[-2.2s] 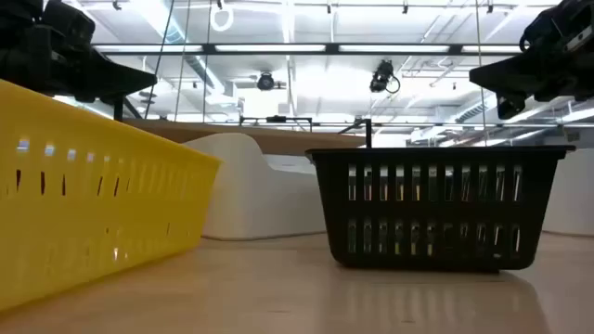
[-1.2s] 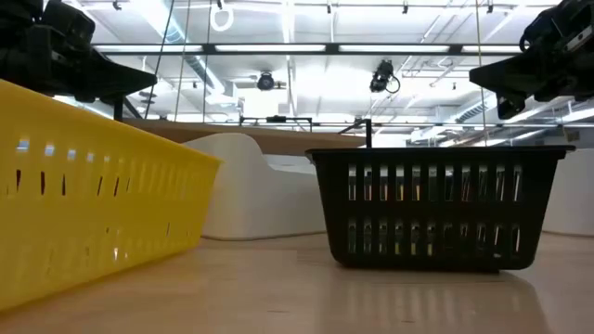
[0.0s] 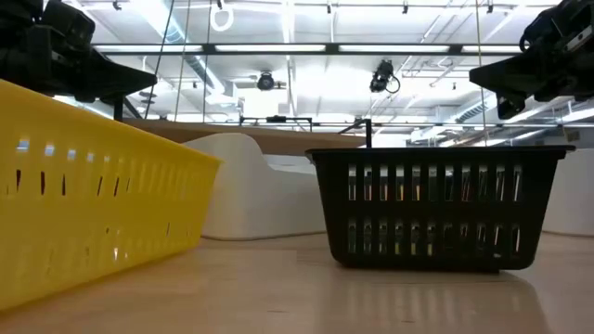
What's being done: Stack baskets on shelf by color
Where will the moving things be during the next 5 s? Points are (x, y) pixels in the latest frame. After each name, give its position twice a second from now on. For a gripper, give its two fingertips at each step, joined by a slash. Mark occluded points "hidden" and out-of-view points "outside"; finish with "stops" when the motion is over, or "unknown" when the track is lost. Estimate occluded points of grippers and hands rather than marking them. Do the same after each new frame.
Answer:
small yellow slotted basket: (429, 212) (429, 212) (429, 212) (429, 212) (429, 212) (429, 212) (429, 212) (429, 212) (429, 212) (429, 212) (403, 167)
robot's left gripper: (155, 82)/(154, 82) (156, 82)/(154, 81) (157, 65)/(156, 63) (156, 60)/(155, 58) (151, 26)/(148, 19) (182, 31)/(181, 13) (220, 38)/(218, 24) (219, 40)/(217, 27) (217, 49)/(214, 37) (217, 49)/(214, 39) (216, 53)/(213, 43)
robot's right gripper: (466, 79)/(466, 79) (466, 79)/(466, 79) (465, 67)/(465, 68) (469, 27)/(468, 27) (465, 31)/(465, 32) (434, 24)/(433, 32) (422, 67)/(423, 72) (427, 155)/(426, 154) (468, 164)/(459, 160) (455, 184)/(446, 179) (446, 215)/(435, 210)

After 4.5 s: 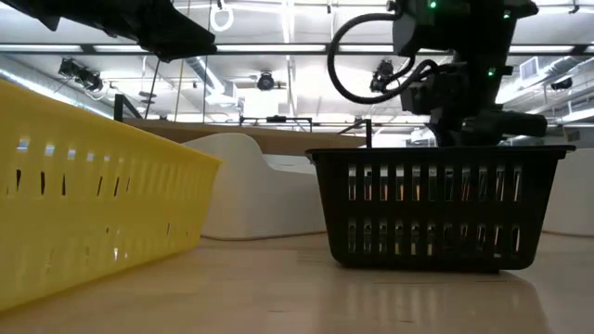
small yellow slotted basket: (429, 212) (401, 164) (374, 117) (347, 81) (327, 92) (320, 113) stops
robot's left gripper: (217, 49)/(214, 39) (215, 53)/(213, 43) (216, 52)/(213, 43) (216, 48)/(213, 38) (219, 38)/(216, 26) (219, 37)/(216, 26) (220, 27)/(220, 16) (220, 28)/(220, 19) (219, 29)/(220, 20) (219, 31)/(220, 22) (216, 48)/(215, 39)
robot's right gripper: (456, 185)/(446, 180) (445, 216)/(435, 210) (405, 166)/(405, 166) (324, 62)/(324, 62) (307, 81)/(307, 81) (303, 112)/(303, 112) (303, 106)/(302, 105) (318, 115)/(316, 113) (328, 118)/(326, 116) (315, 87)/(314, 85) (342, 70)/(344, 74)

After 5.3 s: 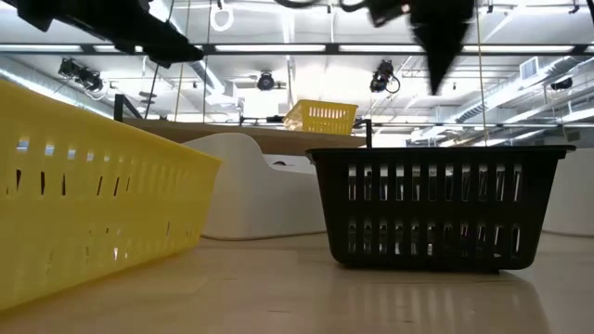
white plastic bin with handles: (269, 189) (269, 189) (269, 189) (268, 189) (270, 172) (277, 117) (273, 35) (246, 44) (230, 63) (214, 81) (211, 69)
robot's left gripper: (202, 53)/(185, 41) (227, 35)/(205, 25) (203, 104)/(171, 102) (187, 170)/(156, 173) (177, 180)/(175, 180) (228, 82)/(227, 82) outside (235, 41)/(235, 40) (225, 72)/(225, 72) (200, 61)/(200, 61) (195, 48)/(195, 47)
robot's right gripper: (442, 98)/(441, 97) (479, 96)/(480, 96) (434, 65)/(436, 67) (421, 70)/(423, 69) (425, 71)/(427, 70) (421, 68)/(423, 67) (421, 68)/(423, 67) (419, 67)/(421, 66) (424, 63)/(425, 62) stops

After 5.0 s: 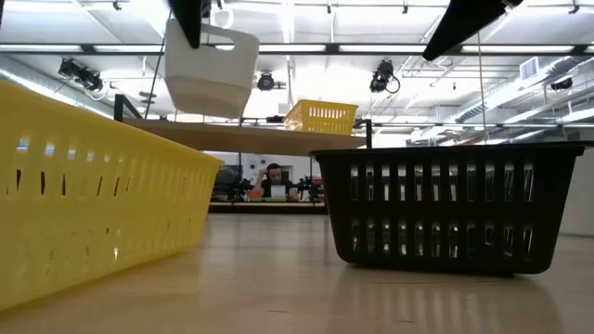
white plastic bin with handles: (211, 69) (200, 53) (179, 87) (177, 88) (175, 93) stops
robot's left gripper: (195, 48)/(195, 47) (184, 37)/(184, 37) (167, 72)/(167, 71) (164, 69)/(164, 68) (165, 73)/(164, 69) (167, 74)/(167, 72) (181, 38)/(180, 31) (129, 40)/(119, 28) (51, 91)/(23, 80) (36, 115)/outside outside

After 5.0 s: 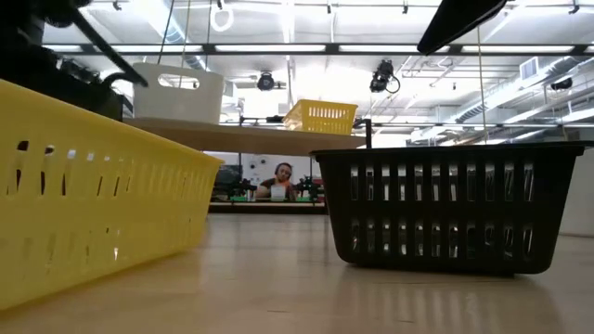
small black slotted basket: (88, 209) (162, 124) (236, 39) (271, 45) (265, 80) (260, 96) (259, 101) (259, 107) stops
long yellow slotted basket: (93, 197) (110, 198) (126, 199) stops
robot's left gripper: outside (40, 138)/(39, 137) (222, 35)/(222, 35) (266, 50)/(266, 50) (258, 87)/(258, 87) (254, 102)/(254, 102) (258, 103)/(259, 102) (255, 103)/(257, 102) (251, 116)/(252, 116) (240, 118)/(240, 118) (240, 118)/(240, 118)
robot's right gripper: (420, 54)/(422, 55) (421, 54)/(422, 56) (425, 51)/(426, 53) (433, 45)/(433, 47) stops

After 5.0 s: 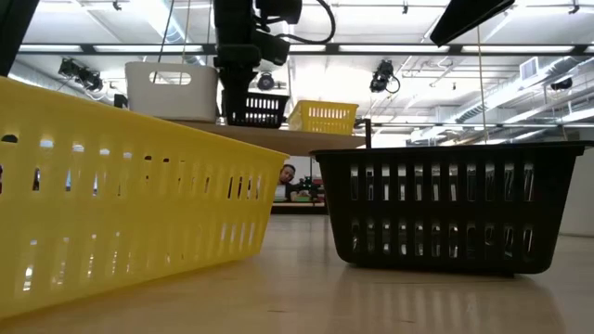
robot's left gripper: (240, 118)/(240, 118) (247, 117)/(247, 118) (246, 117)/(246, 117) (246, 109)/(247, 110) (250, 93)/(252, 93) (299, 3)/outside outside outside outside outside outside
robot's right gripper: (433, 43)/(433, 47) (433, 42)/(433, 46) (433, 42)/(433, 46) (432, 41)/(432, 45) (432, 42)/(432, 46) (437, 46)/(436, 49) (445, 76)/(446, 78) (408, 70)/(407, 78) (531, 76)/(525, 80) (374, 87)/(374, 94) (287, 65)/(289, 79)

